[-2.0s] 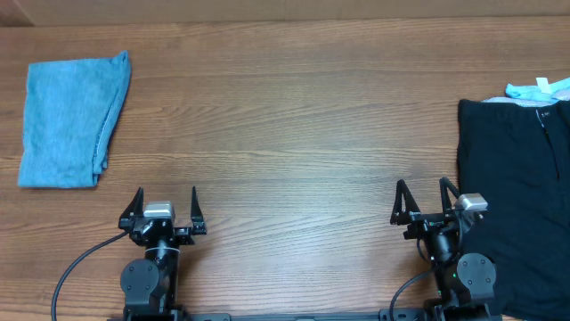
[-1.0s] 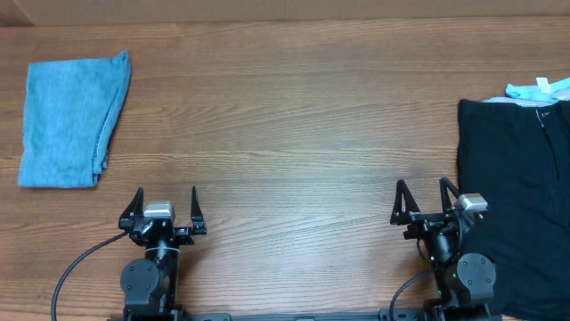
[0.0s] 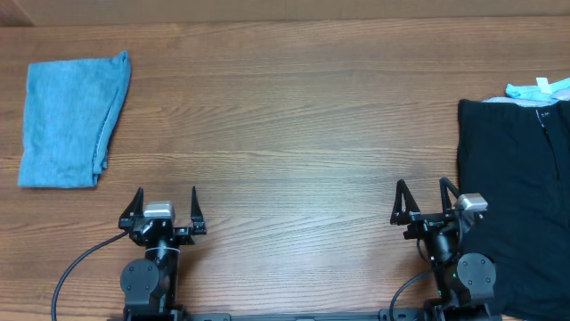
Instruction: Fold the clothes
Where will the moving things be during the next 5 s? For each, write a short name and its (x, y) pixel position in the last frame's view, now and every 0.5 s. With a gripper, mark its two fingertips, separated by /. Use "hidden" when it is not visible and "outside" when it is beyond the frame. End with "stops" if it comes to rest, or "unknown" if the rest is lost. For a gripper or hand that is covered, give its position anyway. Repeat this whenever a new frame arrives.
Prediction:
black shorts: (536, 209) (536, 209) (536, 209) (536, 209) (536, 209) (536, 209) (536, 209) (520, 191) (458, 156) (331, 155) (313, 162)
robot's right gripper: (401, 182)/(442, 179) (400, 182)/(442, 179) (449, 111)/(508, 115) (452, 76)/(501, 84) (447, 95)/(482, 100) (449, 109)/(477, 114) (458, 116)/(464, 117) (482, 88)/(482, 88) (355, 30)/(355, 30) (186, 154)/(188, 153) (294, 104)/(336, 95)

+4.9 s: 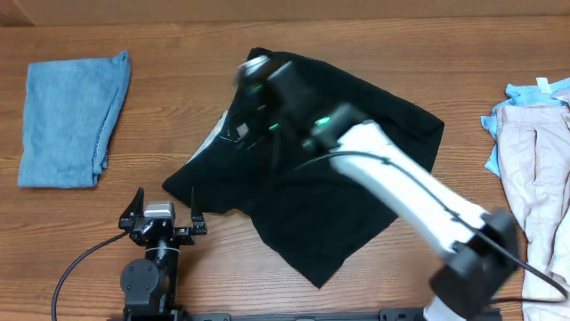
black shorts: (313, 162) (313, 162) (313, 162) (313, 162) (327, 162) (343, 162) (343, 162) (343, 162) (342, 161) stops
robot's left gripper: (144, 190)/(193, 188) (144, 190)/(193, 188) (166, 187)/(213, 194) (200, 129)/(237, 129) (211, 129)/(245, 129) (202, 128)/(238, 129) (221, 121)/(246, 124) (237, 156)/(251, 156) (240, 153)/(257, 156) (248, 159)/(248, 159) (244, 128)/(244, 128)
robot's right gripper: (229, 129)/(264, 110) (427, 104)/(470, 121) (403, 158)/(438, 175) (388, 200)/(388, 200) (383, 212)/(383, 212) (443, 171)/(445, 172) (422, 124)/(456, 142) stops

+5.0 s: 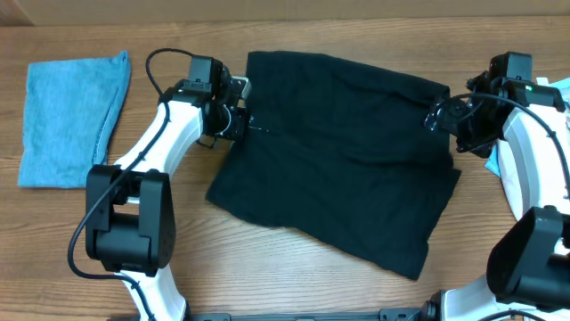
black shorts: (339, 158) (335, 156) (332, 155) (331, 155) (328, 154) stops
robot's left gripper: (244, 128)/(244, 128) (214, 125)/(245, 126) (237, 70)/(261, 71) (266, 70)/(269, 70) (245, 74)/(248, 74) (213, 58)/(216, 57) (230, 128)/(230, 128) (234, 137)/(235, 137) (219, 137)/(225, 136) (206, 138)/(211, 137) (172, 189)/(218, 178)
robot's right gripper: (422, 123)/(459, 142) (422, 121)/(459, 139) (423, 117)/(460, 136) (422, 118)/(459, 136) (422, 118)/(459, 136) (422, 116)/(459, 135) (396, 121)/(396, 121) (369, 146)/(369, 146) (377, 83)/(377, 84) (423, 54)/(434, 58) (424, 167)/(440, 175)

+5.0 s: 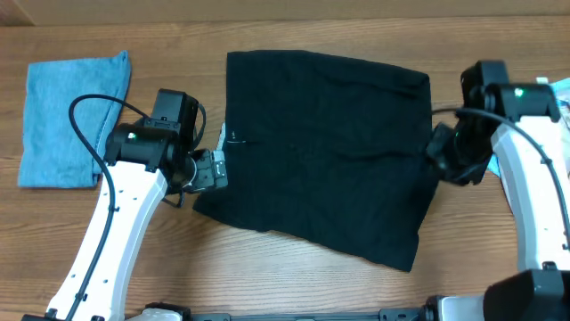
black shorts: (324, 153) (324, 153) (324, 153) (324, 153) (324, 153) (324, 153) (319, 154) (311, 155) (304, 149) (307, 131) (305, 126)
robot's left gripper: (172, 189)/(218, 178) (182, 202)/(227, 191) (187, 209)/(230, 198) (191, 217)/(230, 207) (208, 218)/(232, 204) (212, 223)/(230, 208) (207, 212)/(207, 212) (206, 220)/(206, 220) (191, 212)/(191, 212) (195, 125)/(195, 125) (201, 97)/(205, 95)
robot's right gripper: (424, 167)/(440, 175) (402, 246)/(420, 262) (390, 247)/(417, 280) (393, 255)/(395, 257) (393, 254)/(396, 258) (392, 253)/(396, 257) (393, 254)/(394, 254) (402, 235)/(402, 235) (426, 190)/(426, 190) (411, 100)/(411, 100) (379, 96)/(379, 96)

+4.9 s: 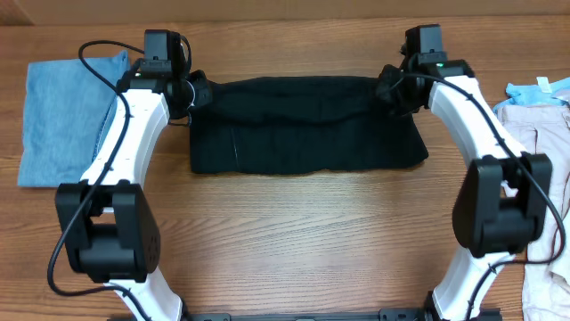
robot's left gripper: (202, 98)/(202, 98) (176, 80)/(213, 68) (247, 122)/(247, 122) (243, 104)/(243, 104) (252, 77)/(252, 77) (262, 89)/(262, 89) (205, 90)/(205, 90) (219, 132)/(219, 132) (208, 113)/(209, 113) (190, 153)/(197, 150) (192, 163)/(225, 147)
robot's right gripper: (382, 94)/(382, 94) (363, 71)/(392, 82) (370, 106)/(370, 106) (353, 82)/(354, 82) (345, 71)/(345, 71) (363, 74)/(363, 74) (383, 86)/(383, 86) (396, 142)/(396, 142) (329, 140)/(329, 140) (299, 149)/(299, 149) (288, 156)/(288, 156)

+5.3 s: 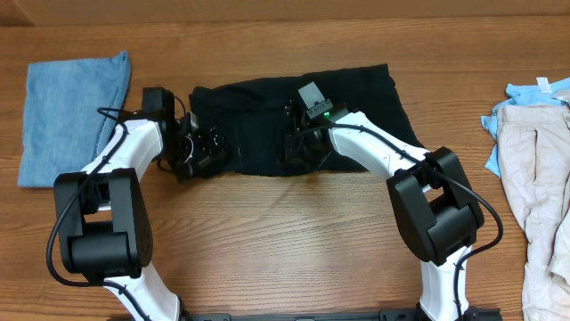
black shorts: (305, 123) (305, 123) (305, 123) (304, 124) (304, 124) (305, 125) (302, 130) (300, 132) (298, 133) (301, 136) (305, 141)
robot's left gripper: (205, 173)/(233, 153) (201, 198)/(231, 172) (226, 180)/(240, 146) (211, 180)/(223, 152) (194, 163)/(194, 163) (211, 106)/(211, 106) (212, 107)/(212, 107) (206, 113)/(206, 113) (196, 96)/(196, 96) (232, 96)/(232, 96) (260, 121)/(260, 121)
robot's right gripper: (288, 156)/(288, 156) (288, 156)/(288, 156) (288, 156)/(288, 156) (288, 156)/(288, 156) (284, 155)/(284, 155) (269, 150)/(269, 150) (256, 144)/(256, 144) (252, 109)/(252, 109) (286, 101)/(286, 101) (257, 156)/(257, 156) (260, 152)/(260, 152)

